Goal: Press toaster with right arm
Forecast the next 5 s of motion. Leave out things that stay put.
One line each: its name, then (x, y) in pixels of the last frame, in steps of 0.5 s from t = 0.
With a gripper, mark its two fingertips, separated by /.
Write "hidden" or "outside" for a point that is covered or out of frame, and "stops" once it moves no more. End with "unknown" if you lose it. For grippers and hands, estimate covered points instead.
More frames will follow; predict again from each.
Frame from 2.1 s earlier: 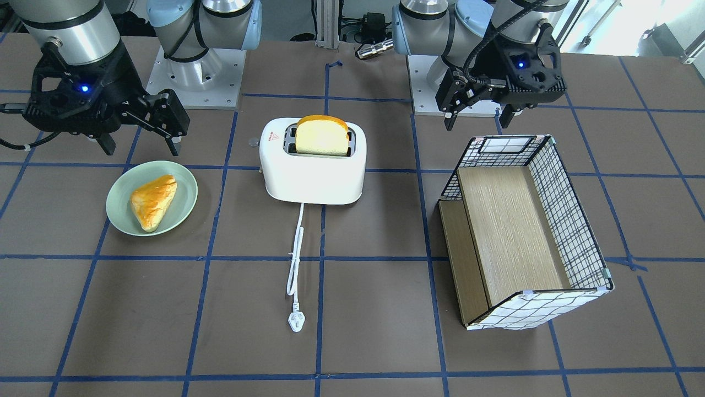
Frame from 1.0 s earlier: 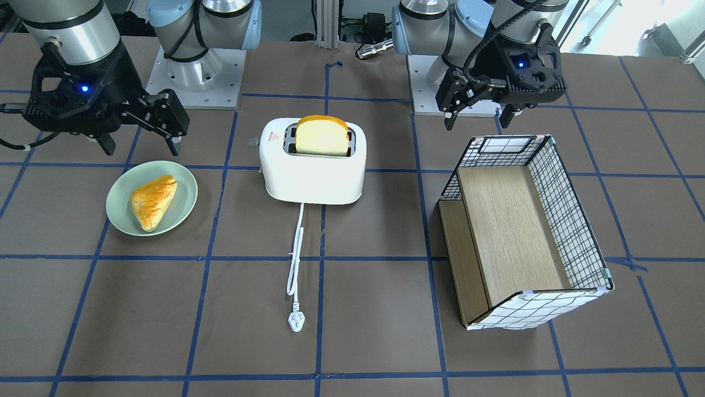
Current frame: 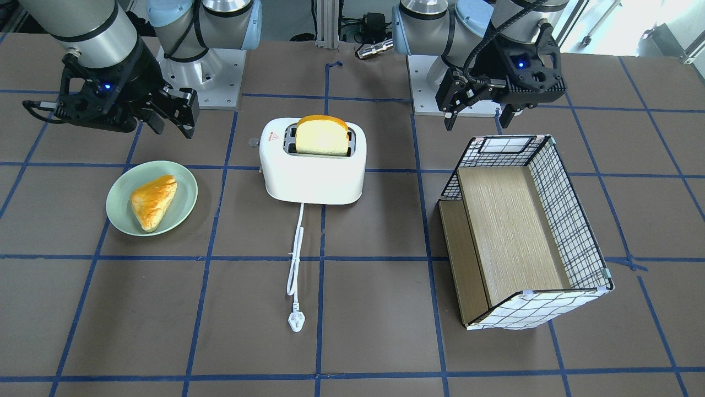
robot's right gripper: (205, 132)/(171, 127) (224, 116)/(223, 116) (238, 117)/(237, 117) (245, 121)/(244, 121) (256, 130)/(256, 130) (262, 138)/(262, 138) (261, 138)/(261, 138) (262, 135)/(262, 135) (263, 133)/(263, 133) (264, 134)/(264, 134) (264, 140)/(264, 140)

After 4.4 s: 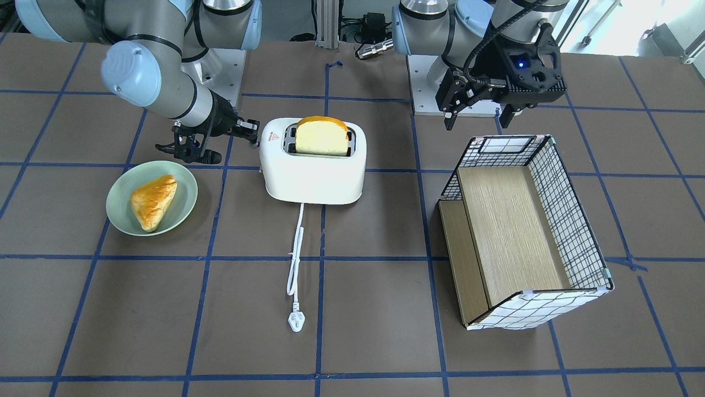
robot's right gripper: (264, 134)/(264, 134) (264, 139)/(264, 139) (264, 145)/(264, 145) (265, 146)/(265, 146) (267, 146)/(267, 146) (266, 147)/(266, 147) (255, 144)/(255, 144) (231, 137)/(230, 136) (209, 141)/(180, 140) (190, 143)/(133, 144) (173, 132)/(112, 131)

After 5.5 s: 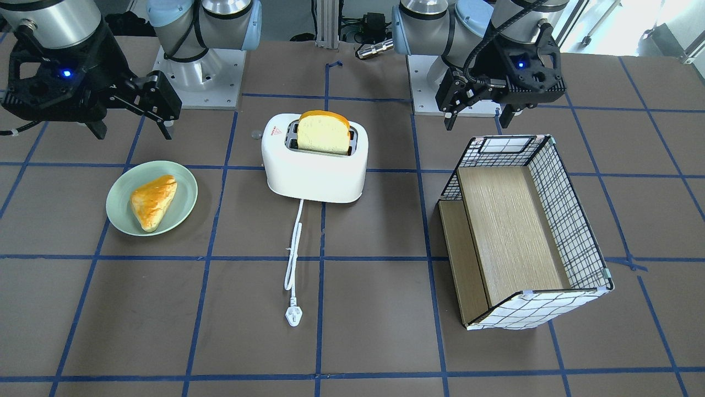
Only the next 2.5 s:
robot's right gripper: (184, 131)/(127, 129) (190, 131)/(134, 129) (189, 139)/(133, 137) (186, 148)/(129, 146) stops

